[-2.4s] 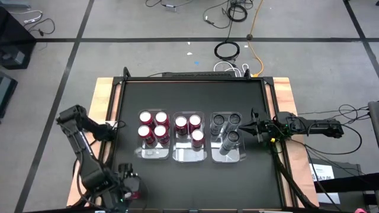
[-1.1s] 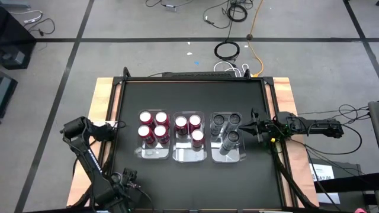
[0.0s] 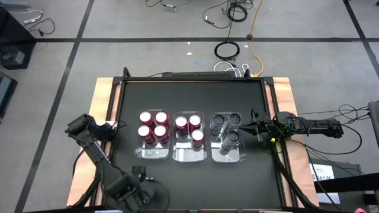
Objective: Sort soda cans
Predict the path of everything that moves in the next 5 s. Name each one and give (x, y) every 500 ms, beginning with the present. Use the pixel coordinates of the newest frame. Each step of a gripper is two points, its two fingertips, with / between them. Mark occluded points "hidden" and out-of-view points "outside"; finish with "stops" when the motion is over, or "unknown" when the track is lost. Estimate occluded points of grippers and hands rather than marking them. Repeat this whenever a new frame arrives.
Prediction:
red soda can: hidden (177, 173) (181, 160) (185, 147) (186, 143) (186, 143) (185, 142) stops
robot's left gripper: (143, 183)/(140, 199) (176, 155)/(178, 171) (180, 136)/(186, 148) (180, 135)/(186, 146) (179, 132)/(186, 142) (179, 133)/(187, 145) (179, 130)/(186, 143) (173, 148)/(176, 165) (142, 165)/(146, 184) (114, 163)/(122, 178) (113, 165)/(122, 180)

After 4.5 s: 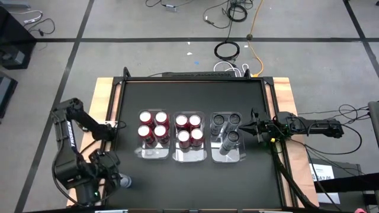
silver soda can: (120, 180) (120, 180) (120, 180) (126, 180) (141, 180) (182, 180) (204, 178) hidden hidden hidden hidden
robot's left gripper: (114, 163)/(123, 178) (113, 165)/(121, 180) (113, 170)/(121, 184) (115, 176)/(121, 187) (127, 178)/(133, 188) (172, 172)/(176, 182) (197, 168)/(202, 179) (189, 167)/(196, 177) (194, 168)/(202, 179) (197, 169)/(206, 180) (198, 171)/(206, 182)

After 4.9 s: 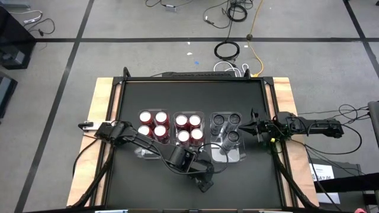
robot's left gripper: (198, 170)/(206, 181) (201, 174)/(209, 186) (197, 171)/(205, 182) (187, 149)/(196, 162) (170, 127)/(176, 142) (171, 121)/(178, 134) (169, 114)/(169, 128) (159, 119)/(157, 131) (155, 122)/(154, 134) stops

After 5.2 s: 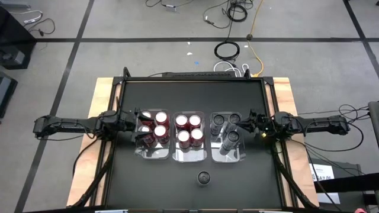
robot's right gripper: (236, 123)/(236, 123) (236, 123)/(236, 123) (236, 123)/(236, 123) (241, 120)/(241, 120) (224, 142)/(224, 142) (207, 160)/(207, 160) (199, 173)/(201, 166) (198, 179)/(201, 167) (200, 184)/(202, 172) stops

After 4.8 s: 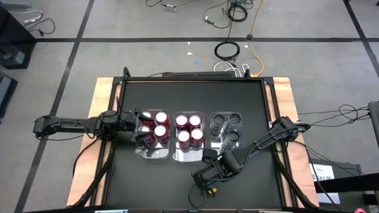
robot's right gripper: (200, 183)/(201, 171) (199, 183)/(201, 170) (197, 182)/(199, 170) (195, 182)/(197, 170) (196, 185)/(198, 167) (198, 187)/(200, 169) (201, 187)/(203, 169) (202, 185)/(204, 172) (203, 187)/(205, 175) (207, 175)/(209, 163) (216, 153)/(220, 141)

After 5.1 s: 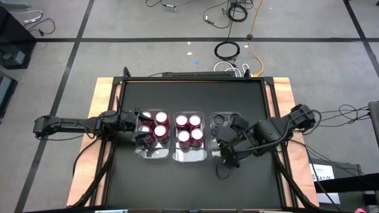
robot's right gripper: (219, 149)/(223, 137) (221, 140)/(226, 131) (219, 141)/(223, 131) (218, 143)/(222, 134) (216, 144)/(221, 133) (215, 144)/(220, 133) (213, 142)/(217, 131) (223, 139)/(226, 126) (231, 138)/(232, 126) (240, 132)/(239, 120) (244, 137)/(241, 125)

